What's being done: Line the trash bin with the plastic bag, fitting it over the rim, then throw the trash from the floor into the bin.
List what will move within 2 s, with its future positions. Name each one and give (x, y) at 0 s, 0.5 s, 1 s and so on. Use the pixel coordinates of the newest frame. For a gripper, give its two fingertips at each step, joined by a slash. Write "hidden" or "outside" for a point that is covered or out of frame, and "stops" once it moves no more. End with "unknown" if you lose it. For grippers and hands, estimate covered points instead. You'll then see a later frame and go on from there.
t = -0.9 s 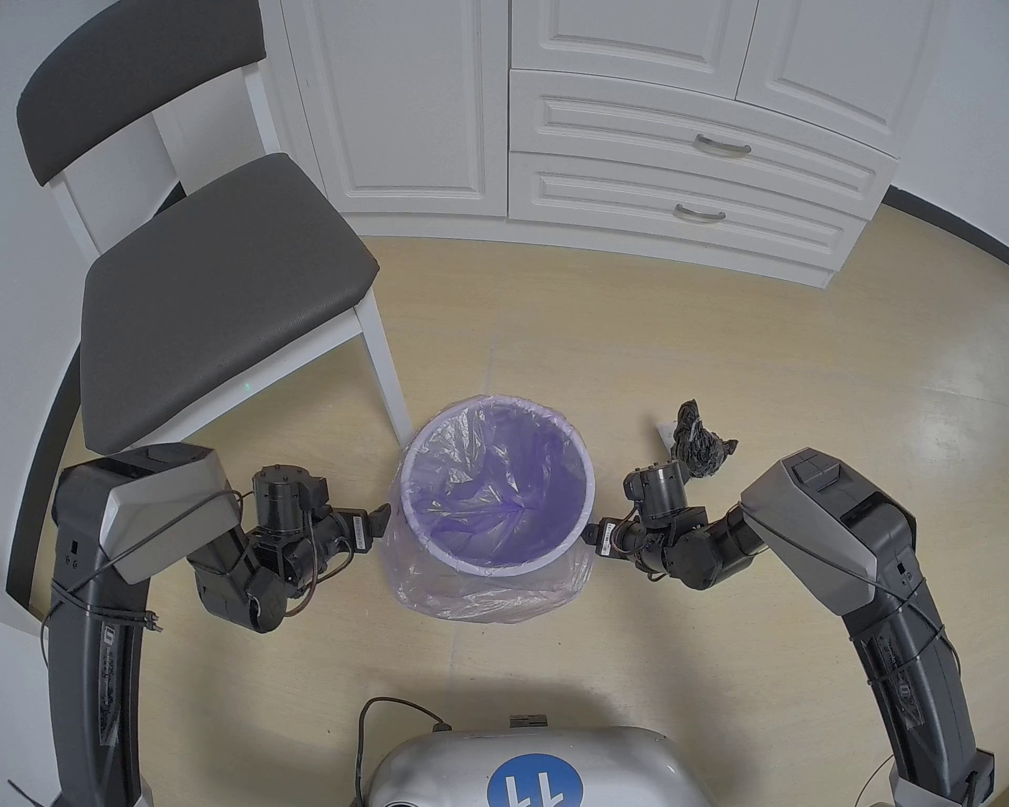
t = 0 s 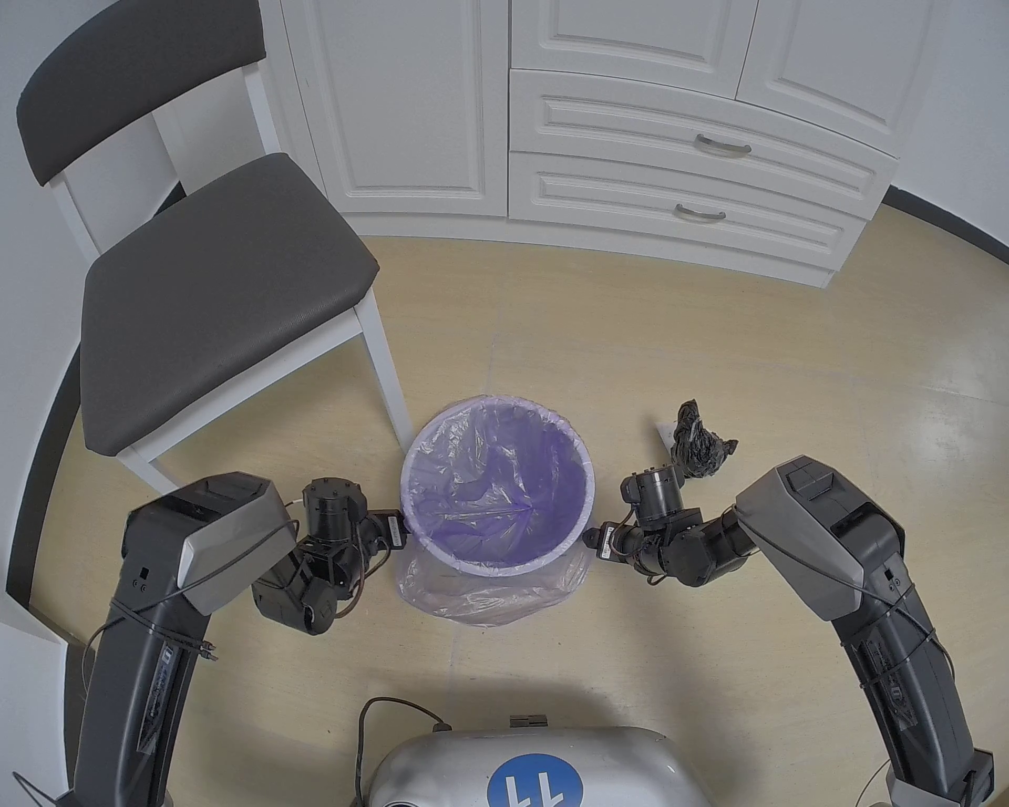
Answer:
robot's left gripper: (351, 508)/(412, 506) (344, 516)/(406, 513) (318, 531)/(383, 541) (296, 530)/(362, 553) (288, 509)/(356, 541)
robot's right gripper: (589, 537)/(646, 548) (593, 537)/(651, 547) (617, 541)/(680, 537) (647, 524)/(710, 495) (664, 501)/(728, 462)

